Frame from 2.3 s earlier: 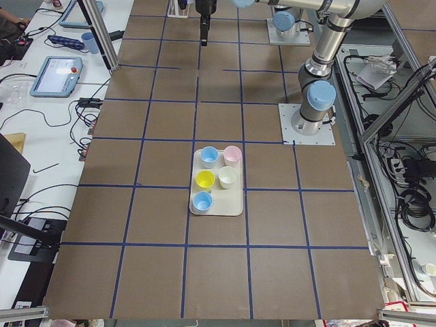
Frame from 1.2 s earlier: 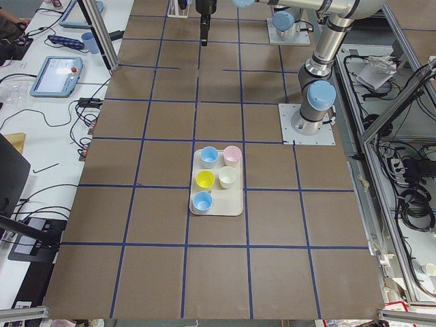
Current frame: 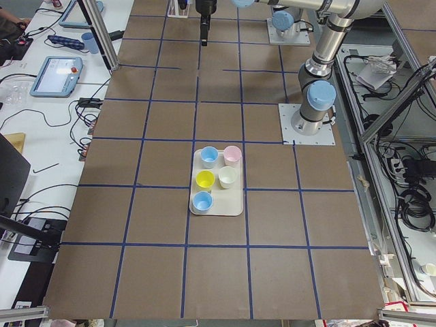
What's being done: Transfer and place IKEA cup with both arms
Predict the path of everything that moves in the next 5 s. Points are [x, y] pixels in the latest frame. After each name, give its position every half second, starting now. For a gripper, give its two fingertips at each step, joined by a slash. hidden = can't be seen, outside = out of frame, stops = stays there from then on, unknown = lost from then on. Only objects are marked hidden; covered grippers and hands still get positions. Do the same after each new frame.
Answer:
robot's left gripper: [204, 46]/[206, 32] [204, 46]/[206, 32] [204, 46]/[206, 32] [204, 46]/[206, 32] [204, 45]/[206, 32] [205, 43]/[205, 25] [204, 32]/[203, 10] [201, 19]/outside [200, 18]/outside [197, 14]/outside [199, 12]/outside

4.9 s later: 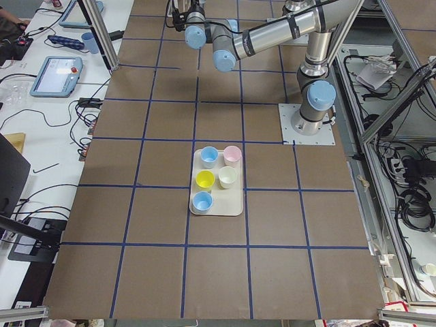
robot's left gripper: [199, 12]/outside [200, 10]/outside [202, 8]/outside [203, 7]/outside [206, 5]/outside [206, 0]/outside outside outside [204, 2]/[204, 0] [200, 15]/[200, 14] [198, 46]/[197, 45]

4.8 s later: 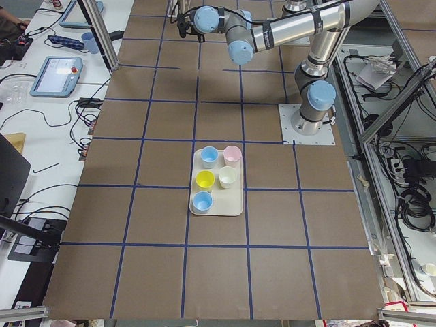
grey cup: hidden hidden [206, 98] [224, 137] [235, 172] hidden hidden hidden hidden hidden hidden
robot's left gripper: [198, 29]/[198, 28] [197, 65]/[197, 64] [204, 103]/[204, 102] [220, 138]/[220, 138] [236, 176]/[237, 175] [232, 199]/[233, 198] [229, 203]/[229, 202] [228, 207]/[229, 205] [227, 214]/[230, 203] [227, 218]/[232, 199] [227, 218]/[232, 199]
robot's right gripper: outside outside outside outside outside outside/[217, 2] outside outside outside stops

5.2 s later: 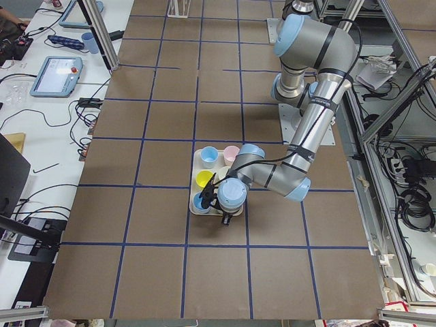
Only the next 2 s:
robot's left gripper: [227, 218]/[232, 199] [227, 216]/[233, 196] [213, 196]/[222, 174] [204, 134]/[209, 114] [207, 72]/[206, 56]

